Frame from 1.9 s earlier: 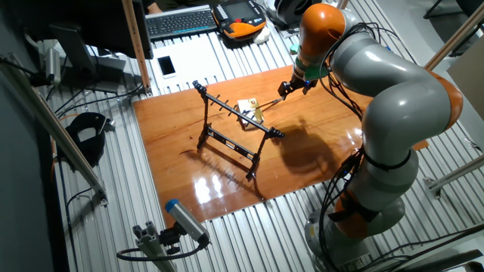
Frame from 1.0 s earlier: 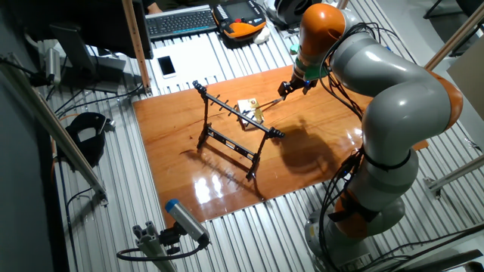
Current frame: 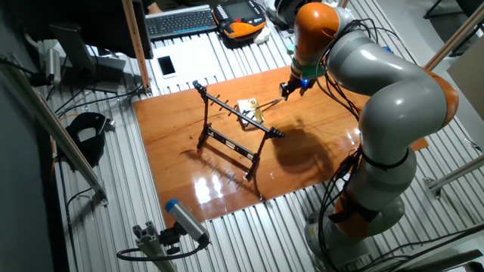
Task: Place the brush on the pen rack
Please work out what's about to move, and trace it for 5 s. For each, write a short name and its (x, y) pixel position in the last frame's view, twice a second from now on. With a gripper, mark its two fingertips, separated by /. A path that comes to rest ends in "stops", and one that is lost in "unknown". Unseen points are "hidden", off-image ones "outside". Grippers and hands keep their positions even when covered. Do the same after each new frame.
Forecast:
gripper: (285, 98)/(299, 94) (289, 98)/(294, 96) (291, 97)/(291, 97) (292, 97)/(292, 97) (290, 97)/(290, 97) (286, 98)/(286, 98) (281, 99)/(281, 99) (275, 101)/(275, 101) (272, 101)/(272, 101) (269, 102)/(269, 102) (268, 103)/(268, 103)

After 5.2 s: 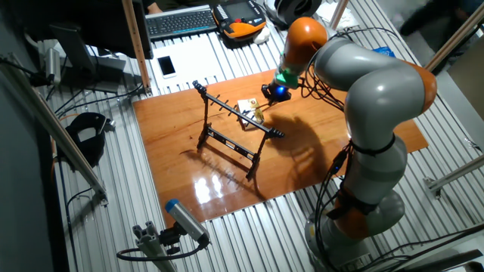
gripper: (269, 103)/(269, 103) (269, 103)/(269, 103) (268, 104)/(268, 104) (265, 106)/(265, 106) (262, 107)/(262, 107) stops

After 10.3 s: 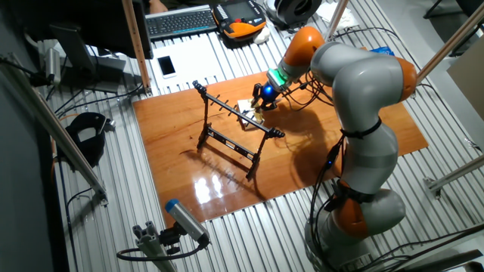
calligraphy brush: (262, 106) (261, 105) (260, 104) (259, 103) (258, 102) (258, 100) stops

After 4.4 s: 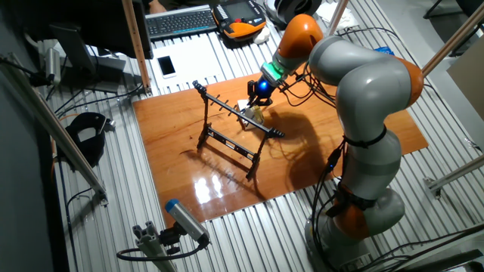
calligraphy brush: (253, 100) (254, 100) (254, 101) (256, 102) (257, 97) (259, 93) (262, 89) stops
gripper: (249, 104)/(250, 106) (249, 104)/(250, 106) (249, 104)/(250, 106) (250, 105)/(251, 106) (251, 102)/(252, 104) (253, 96)/(254, 97) (256, 92)/(257, 94) (260, 88)/(261, 90) stops

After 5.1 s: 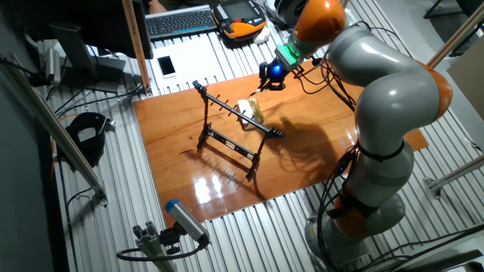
calligraphy brush: (265, 87) (266, 87) (267, 86) (266, 82) (266, 81) (263, 81) (257, 82) (252, 83) (249, 83) (246, 84) (244, 85)
gripper: (260, 88)/(261, 89) (260, 88)/(261, 90) (259, 88)/(261, 90) (261, 85)/(262, 87) (260, 82)/(261, 84) (256, 85)/(257, 86) (252, 82)/(253, 84) (246, 85)/(247, 87) (242, 84)/(243, 86) (238, 86)/(238, 87) (236, 86)/(237, 88)

